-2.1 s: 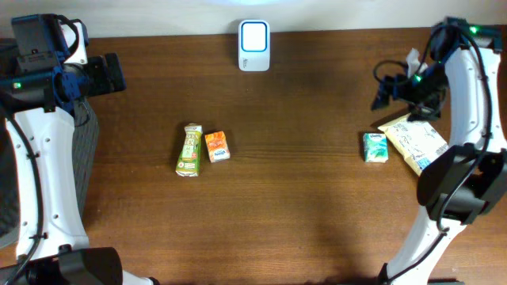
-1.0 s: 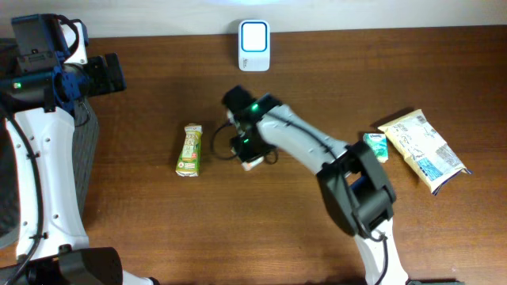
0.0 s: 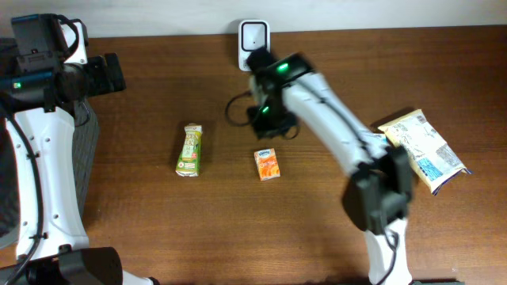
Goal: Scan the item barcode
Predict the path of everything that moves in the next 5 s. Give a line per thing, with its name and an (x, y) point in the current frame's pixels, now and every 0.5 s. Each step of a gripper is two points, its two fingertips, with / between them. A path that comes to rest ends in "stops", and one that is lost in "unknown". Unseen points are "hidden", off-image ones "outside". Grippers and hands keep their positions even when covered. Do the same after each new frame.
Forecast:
orange tissue pack: (267, 164) (267, 164) (272, 139) (278, 111) hidden hidden hidden hidden (385, 149) (388, 155) hidden
robot's right gripper: (260, 138)/(268, 136) (275, 170)/(284, 169) (268, 158)/(268, 158) (309, 110)/(309, 110) (269, 94)/(269, 94) (259, 31)/(260, 31) (265, 39)/(265, 38) (303, 21)/(303, 21) (384, 149)/(399, 153) (294, 97)/(324, 101) (178, 144)/(208, 134)

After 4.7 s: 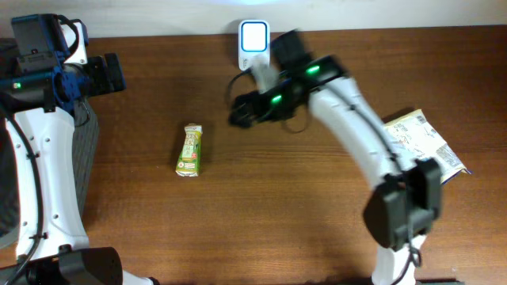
green drink pouch: (189, 150) (193, 152) (201, 150) (211, 149) (222, 157) (233, 152) (239, 150) (247, 144) (260, 135) (273, 126) (276, 125)
robot's right gripper: (226, 126)/(255, 119) (179, 142)/(209, 131) (252, 154)/(283, 147) (192, 133)/(203, 130) (222, 161)/(238, 157) (248, 136)/(270, 130) (237, 144)/(257, 148) (220, 160)/(252, 157) (262, 142)/(291, 137) (266, 130)/(290, 133) (256, 135)/(281, 129)

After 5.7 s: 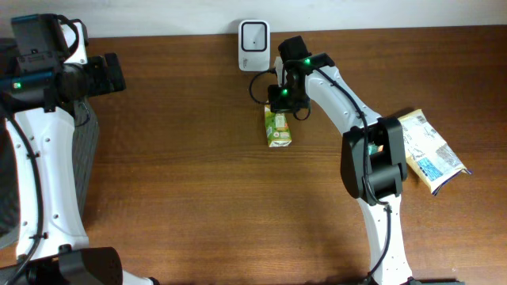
green drink pouch: (277, 125) (276, 105) (272, 54) (265, 63) (261, 18) (247, 12) (246, 18) (252, 35) (310, 94) (357, 141) (362, 144)
robot's right gripper: (275, 110)/(277, 110) (274, 90)/(274, 90) (268, 34)/(269, 35) (260, 40)/(260, 40) (249, 2)/(249, 1) (231, 4)/(231, 4) (227, 20)/(227, 20) (227, 21)/(227, 21) (308, 78)/(308, 78) (350, 134)/(351, 134) (356, 133)/(388, 130)

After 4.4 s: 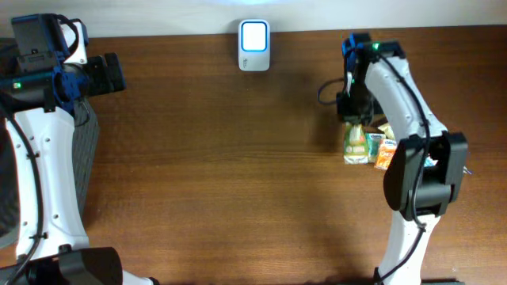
orange tissue pack: (388, 155) (393, 161) (398, 167) stops
green drink pouch: (356, 141) (361, 144) (366, 147) stops
teal tissue pack: (375, 147) (381, 147) (386, 147) stops
robot's left gripper: (69, 79)/(116, 70) (69, 79)/(116, 70) (69, 79)/(116, 70) (69, 79)/(116, 70) (69, 79)/(116, 70) (69, 79)/(116, 69) (69, 79)/(116, 69) (69, 79)/(116, 70) (69, 79)/(116, 70) (69, 79)/(116, 70) (63, 33)/(120, 29)
robot's right gripper: (354, 124)/(354, 124) (359, 134)/(387, 131) (370, 86)/(416, 84) (381, 130)/(433, 127) (377, 149)/(427, 146) (396, 130)/(449, 133) (359, 163)/(404, 157) (349, 175)/(390, 169) stops

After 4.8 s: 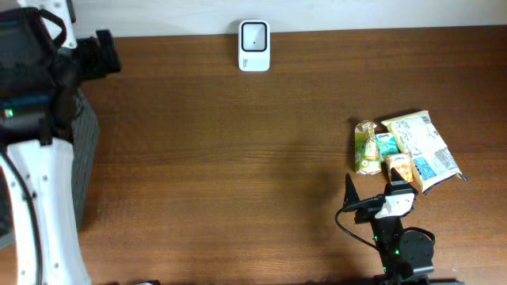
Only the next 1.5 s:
robot's left gripper: (57, 45)/(109, 37) (96, 140)/(147, 138) (119, 180)/(163, 178) (121, 182)/(164, 180)

